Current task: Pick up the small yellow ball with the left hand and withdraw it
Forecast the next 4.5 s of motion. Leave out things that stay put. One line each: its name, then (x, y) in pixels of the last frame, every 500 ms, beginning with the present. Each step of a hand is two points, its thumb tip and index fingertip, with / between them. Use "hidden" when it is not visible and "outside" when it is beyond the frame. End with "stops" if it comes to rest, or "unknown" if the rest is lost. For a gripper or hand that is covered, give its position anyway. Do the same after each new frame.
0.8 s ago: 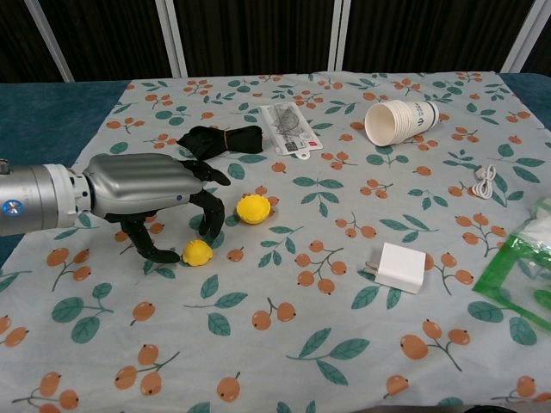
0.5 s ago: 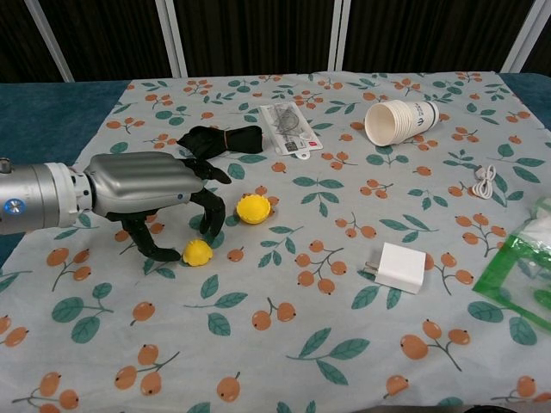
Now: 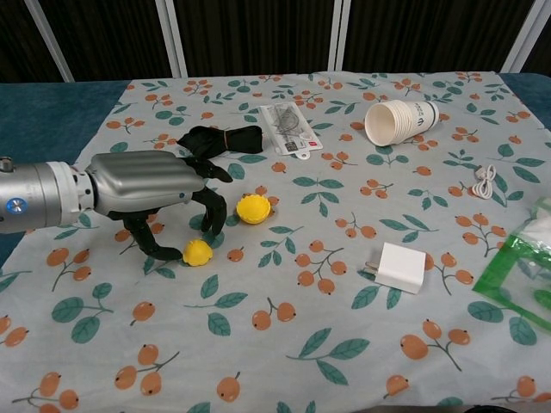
small yellow ball: (197, 253) (197, 253) (195, 259) (196, 225) (226, 206) (251, 191) (253, 206) stops
robot hand: (181, 256)/(214, 235) (182, 265)/(212, 248) (185, 269)/(208, 255) (189, 235)/(211, 219) (221, 215)/(240, 199) (248, 200)/(265, 184) (241, 219)/(288, 180) (238, 169)/(286, 97) outside outside

